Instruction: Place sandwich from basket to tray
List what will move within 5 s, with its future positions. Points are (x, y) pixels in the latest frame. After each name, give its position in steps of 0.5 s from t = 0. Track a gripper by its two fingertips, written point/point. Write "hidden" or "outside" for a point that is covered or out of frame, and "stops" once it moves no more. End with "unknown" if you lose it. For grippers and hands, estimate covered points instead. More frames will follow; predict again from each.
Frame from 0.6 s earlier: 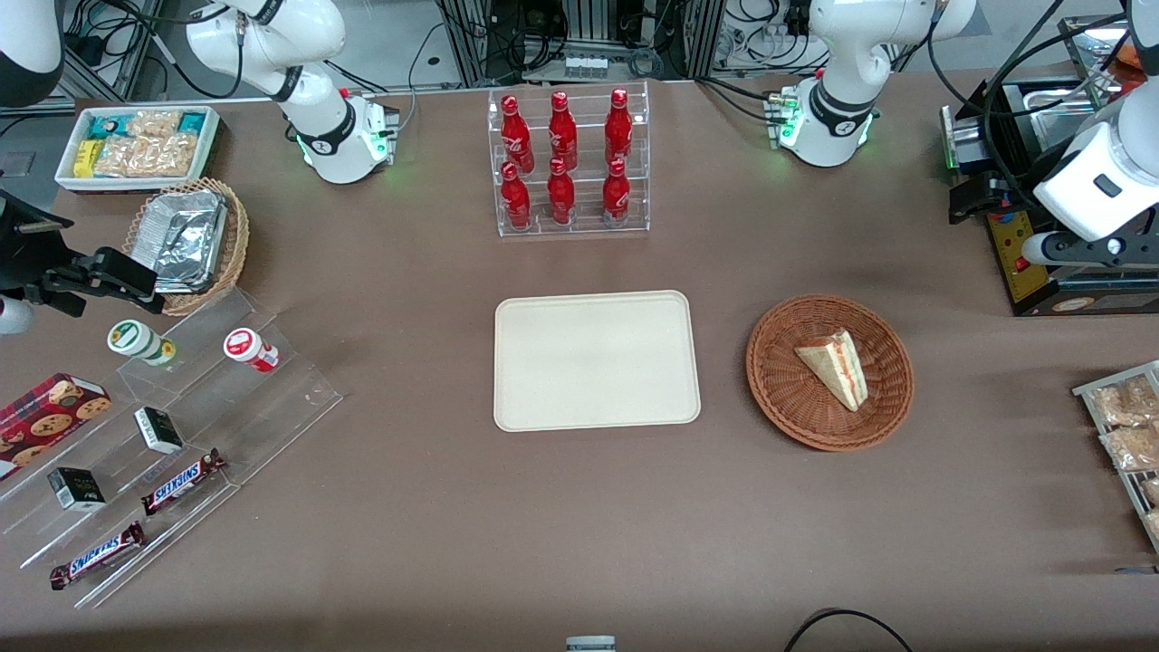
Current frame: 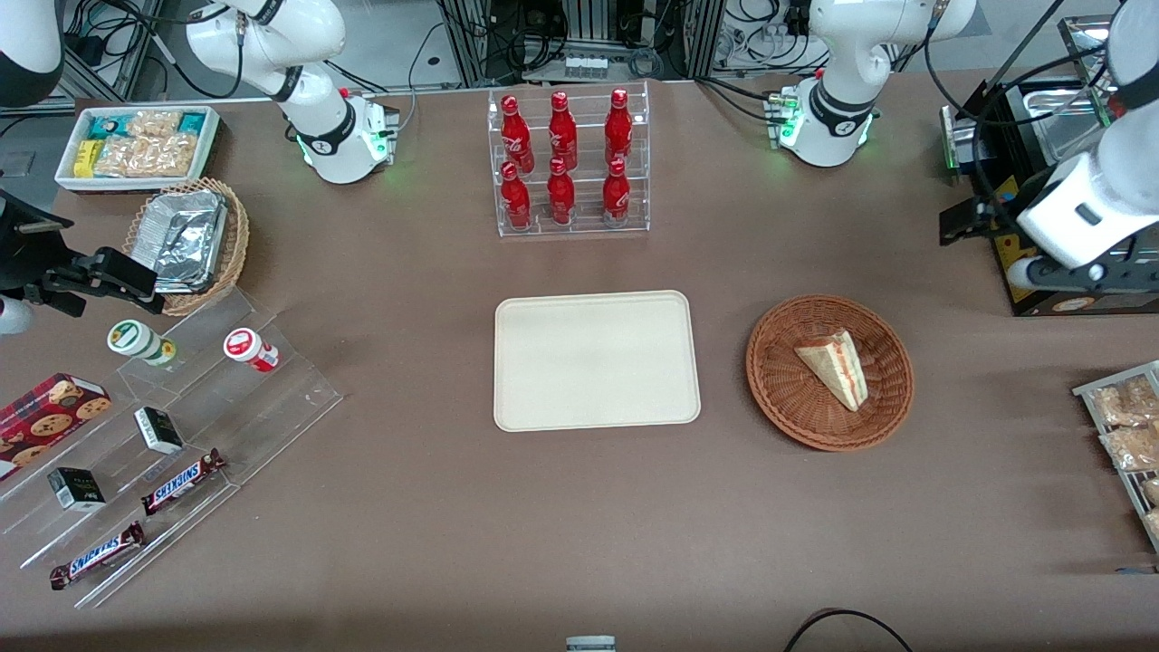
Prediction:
triangular sandwich: (835, 366) (835, 366) (835, 366) (835, 366) (835, 366) (833, 365) (825, 362) (817, 359) (753, 360) (672, 360) (626, 358)
gripper: (944, 239)/(1016, 241) (881, 293)/(944, 298) (848, 324)/(904, 329) (832, 336)/(883, 331) (823, 354)/(863, 328) (819, 364)/(853, 332) (821, 358)/(842, 339) (823, 343)/(833, 336) (745, 332)/(755, 327) (663, 330)/(671, 327) (613, 334)/(620, 331)

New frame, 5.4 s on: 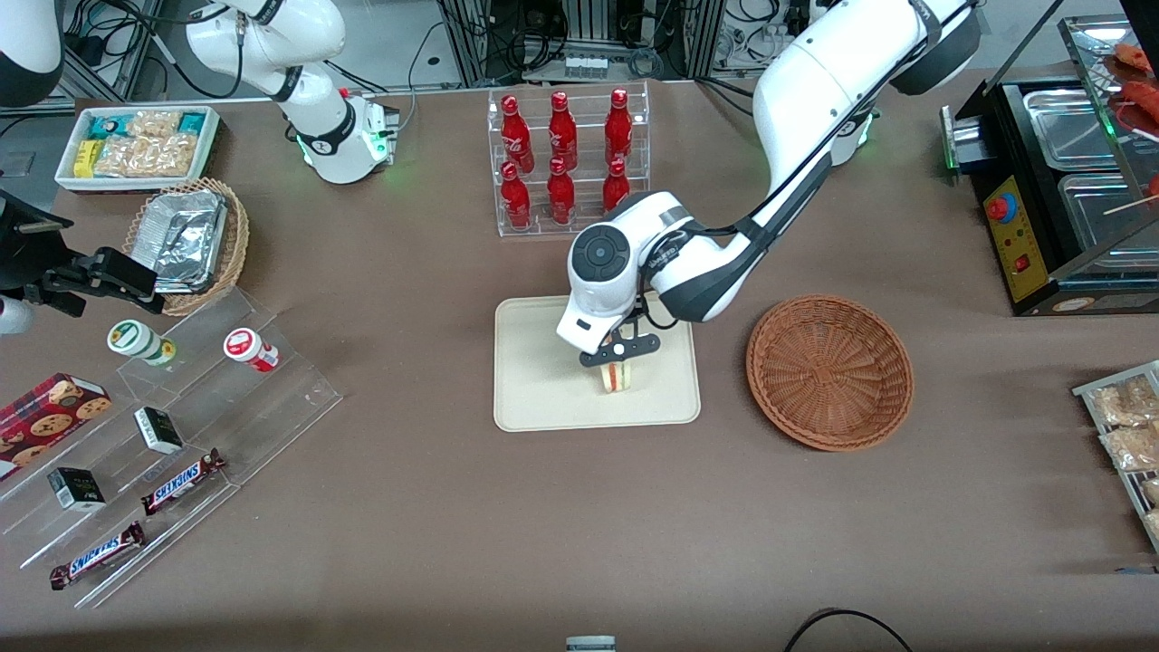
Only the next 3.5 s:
gripper: (606, 330)/(614, 328) (599, 332)/(609, 330) (584, 338)/(621, 329) (588, 331)/(639, 317) (634, 330)/(689, 313) (718, 335)/(779, 323) (771, 346)/(834, 332) (844, 291)/(913, 283)

